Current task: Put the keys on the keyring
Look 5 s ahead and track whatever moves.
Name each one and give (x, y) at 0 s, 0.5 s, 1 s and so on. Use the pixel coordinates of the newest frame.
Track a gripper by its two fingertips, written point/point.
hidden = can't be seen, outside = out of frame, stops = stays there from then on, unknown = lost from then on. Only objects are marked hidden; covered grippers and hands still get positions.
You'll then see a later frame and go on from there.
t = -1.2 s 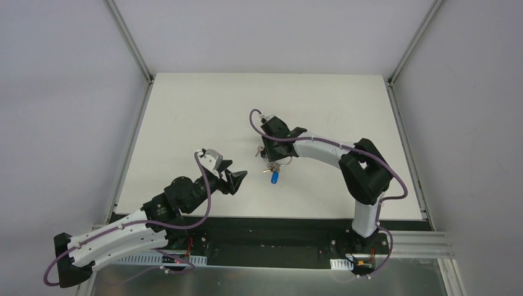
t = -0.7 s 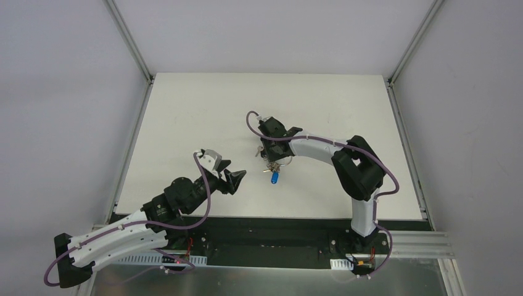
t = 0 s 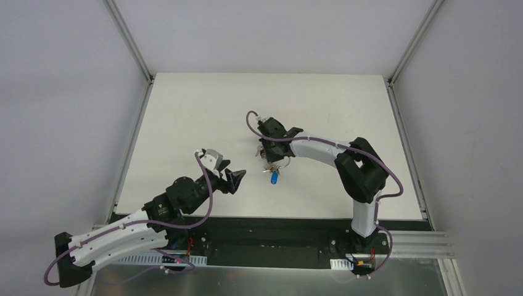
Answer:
keyring with keys and blue tag: (273, 164) (283, 148) (269, 148) (273, 144) (262, 148) (250, 158) (264, 165) (277, 168) (288, 169) stops
robot's right gripper: (270, 159)/(270, 159) (271, 135)/(271, 135) (266, 132)/(266, 132) (265, 130)/(265, 130) (256, 131)/(256, 131) (239, 143)/(239, 143) (264, 149)/(264, 149) (277, 158)/(277, 158) (293, 158)/(296, 162) (304, 148)/(310, 153) (303, 134)/(319, 139)

